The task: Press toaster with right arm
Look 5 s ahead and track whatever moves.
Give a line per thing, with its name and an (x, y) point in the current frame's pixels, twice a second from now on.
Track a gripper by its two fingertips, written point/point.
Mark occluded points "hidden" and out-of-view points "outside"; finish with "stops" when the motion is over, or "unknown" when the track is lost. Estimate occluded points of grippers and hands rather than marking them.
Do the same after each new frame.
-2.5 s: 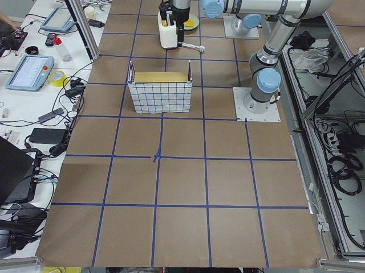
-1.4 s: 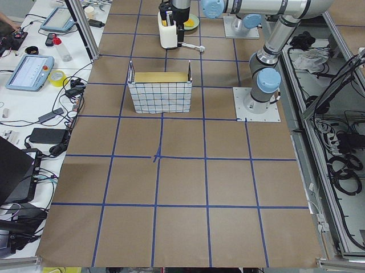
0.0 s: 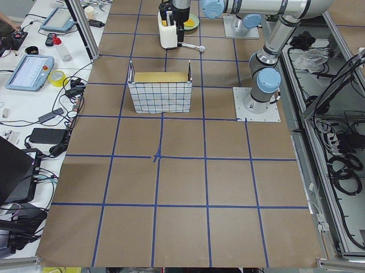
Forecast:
robot's right gripper: outside outside outside outside outside (163, 1)/(163, 1) (165, 5)/(165, 5) (165, 7)/(165, 7) (165, 9)/(165, 9) stops

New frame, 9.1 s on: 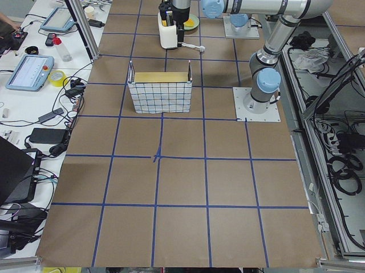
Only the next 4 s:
robot's right gripper: (164, 7)/(164, 7) outside outside outside outside outside outside outside outside

